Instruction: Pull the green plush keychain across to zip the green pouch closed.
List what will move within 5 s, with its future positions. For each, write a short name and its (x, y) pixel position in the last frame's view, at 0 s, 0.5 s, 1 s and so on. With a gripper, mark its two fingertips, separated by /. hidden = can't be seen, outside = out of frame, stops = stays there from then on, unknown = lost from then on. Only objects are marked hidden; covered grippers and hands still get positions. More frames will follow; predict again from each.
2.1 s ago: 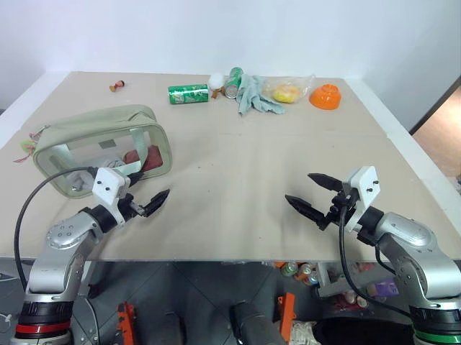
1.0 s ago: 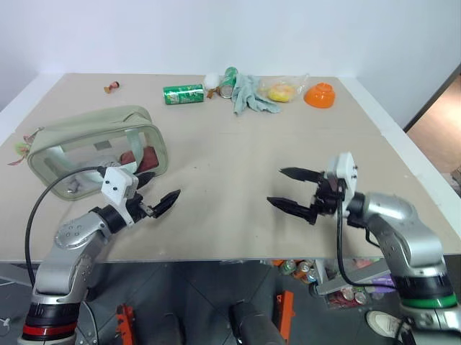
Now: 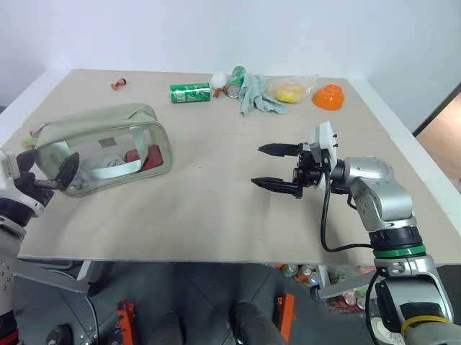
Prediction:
green pouch with clear window: (103, 148) (104, 148) (107, 147) (118, 145) (150, 146) (203, 163) (229, 176) stops
green plush keychain: (28, 147) (28, 146) (30, 143) (44, 145) (79, 150) (130, 160) (154, 166) (162, 162) (163, 154) stops
left gripper: (37, 149)/(78, 152) (35, 146)/(77, 151) (49, 152)/(89, 157) (69, 153)/(90, 156) (109, 154)/(114, 155) (160, 167)/(164, 168) (182, 176)/(186, 178) (180, 163)/(189, 176) (155, 138)/(174, 164) (127, 136)/(153, 152) (138, 145)/(160, 161)
right gripper: (258, 149)/(251, 180) (266, 149)/(258, 180) (269, 148)/(259, 179) (272, 149)/(262, 179) (274, 148)/(264, 178) (279, 145)/(269, 176) (288, 150)/(276, 180) (292, 155)/(280, 185) (286, 156)/(276, 179) (279, 162)/(275, 169) (280, 162)/(276, 168)

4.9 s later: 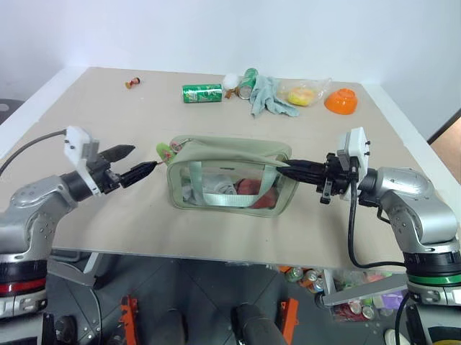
green plush keychain: (166, 152) (166, 152) (173, 139) (181, 125) (202, 122) (225, 129) (227, 141) (228, 144) stops
left gripper: (135, 147)/(158, 162) (149, 140)/(167, 160) (162, 128)/(174, 142) (173, 114)/(179, 121) (199, 111)/(203, 115) (224, 117)/(228, 124) (223, 121)/(228, 138) (203, 115)/(212, 139) (171, 108)/(186, 131) (174, 152)/(189, 174) (183, 161)/(194, 175)

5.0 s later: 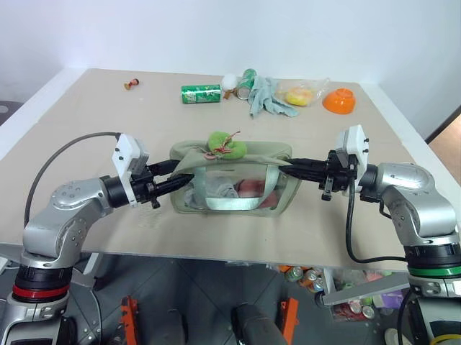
green pouch with clear window: (235, 178) (236, 178) (238, 179) (238, 179) (238, 179) (241, 179) (249, 179) (254, 178) (255, 174) (258, 173) (258, 172)
green plush keychain: (227, 146) (229, 146) (230, 146) (232, 145) (234, 142) (243, 137) (268, 130) (274, 121) (272, 98) (281, 103) (283, 96)
left gripper: (183, 161)/(194, 175) (186, 163)/(194, 173) (190, 166)/(194, 171) (191, 166)/(196, 170) (192, 166)/(196, 170) (194, 165)/(198, 169) (201, 164)/(206, 169) (205, 162)/(210, 167) (205, 157)/(211, 161) (209, 154)/(214, 159) (210, 152)/(215, 157)
right gripper: (282, 161)/(278, 167) (264, 145)/(257, 169) (246, 130)/(237, 170) (238, 131)/(230, 165) (238, 139)/(232, 157) (248, 139)/(243, 146) (275, 131)/(270, 138) (284, 124)/(279, 131) (281, 98)/(277, 105) (292, 99)/(287, 106) (294, 95)/(289, 102)

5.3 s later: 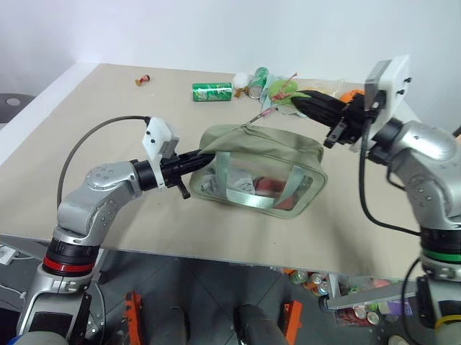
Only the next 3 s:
green pouch with clear window: (259, 171) (256, 168) (260, 168) (259, 163) (255, 155) (251, 148) (251, 148)
green plush keychain: (285, 92) (276, 101) (289, 103) (335, 82) (345, 98) (317, 142) (317, 146)
left gripper: (210, 151)/(215, 155) (205, 149)/(210, 152) (212, 144)/(217, 149) (197, 149)/(202, 153) (193, 141)/(202, 148) (186, 115)/(206, 129) (161, 103)/(187, 118)
right gripper: (295, 92)/(290, 99) (287, 101)/(282, 106) (300, 103)/(295, 109) (346, 81)/(341, 87) (354, 82)/(343, 91) (336, 100)/(312, 114) (354, 109)/(324, 125)

